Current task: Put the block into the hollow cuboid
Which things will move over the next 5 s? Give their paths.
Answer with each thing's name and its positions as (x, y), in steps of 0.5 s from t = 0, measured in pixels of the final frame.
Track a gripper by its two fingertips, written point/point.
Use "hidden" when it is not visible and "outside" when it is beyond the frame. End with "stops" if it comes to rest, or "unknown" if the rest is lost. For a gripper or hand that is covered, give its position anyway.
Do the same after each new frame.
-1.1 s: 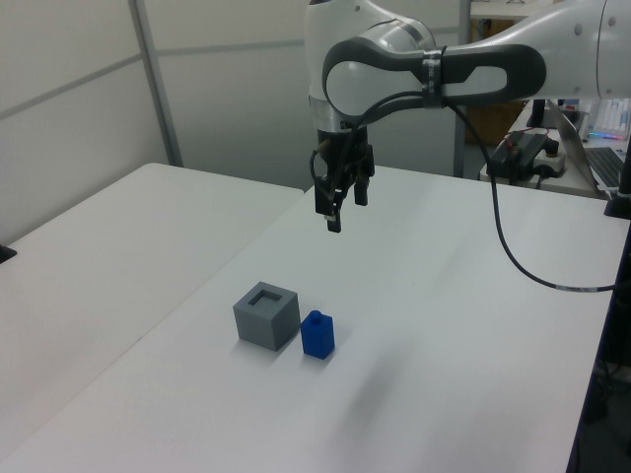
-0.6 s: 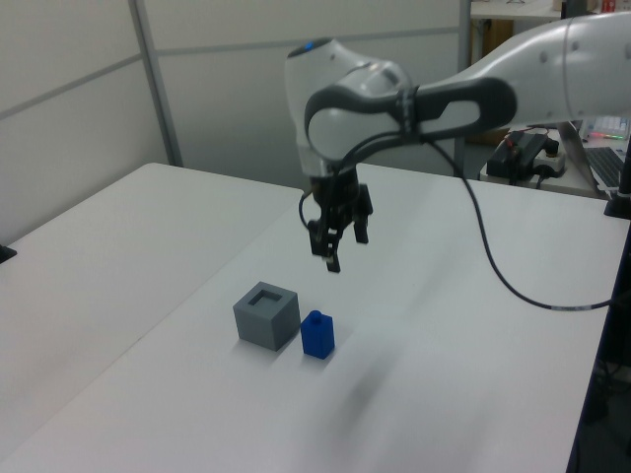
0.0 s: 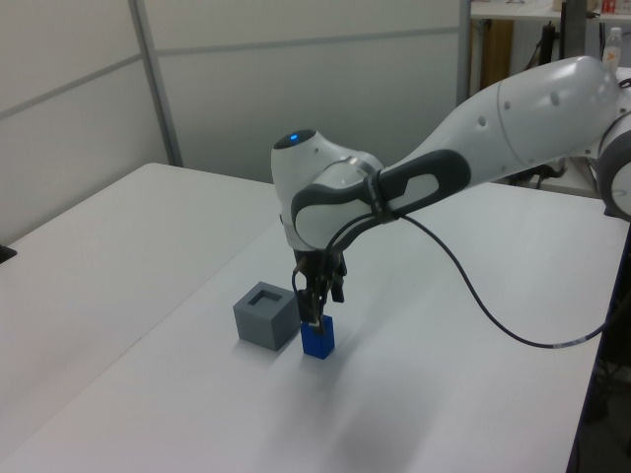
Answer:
blue block: (317, 335) (317, 335) (318, 326) (309, 290) (287, 258) (269, 271) (267, 280) (268, 282) (273, 282) (271, 281) (266, 282)
gripper: (339, 303)/(320, 332) (331, 307)/(313, 335) (325, 320)/(315, 335) (320, 275)/(308, 289) (294, 244)/(278, 255) (276, 261)/(261, 273) (278, 269)/(263, 281) (278, 269)/(263, 281) (284, 268)/(270, 281) (283, 267)/(269, 280) (277, 269)/(262, 282)

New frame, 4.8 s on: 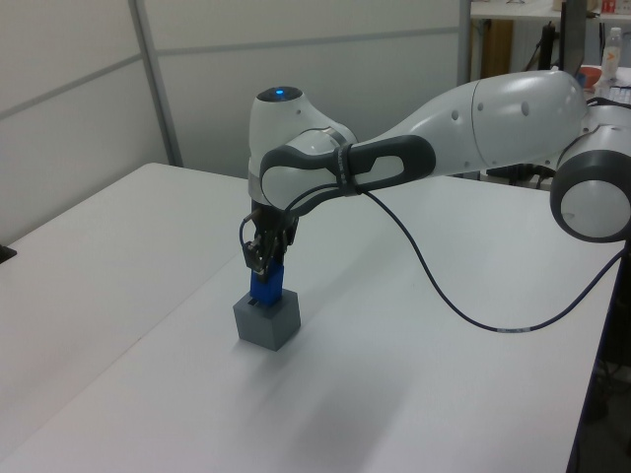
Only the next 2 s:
gripper: (278, 268)/(263, 281) (276, 271)/(261, 283) (274, 273)/(259, 286) (283, 277)/(268, 289) (296, 260)/(268, 282)

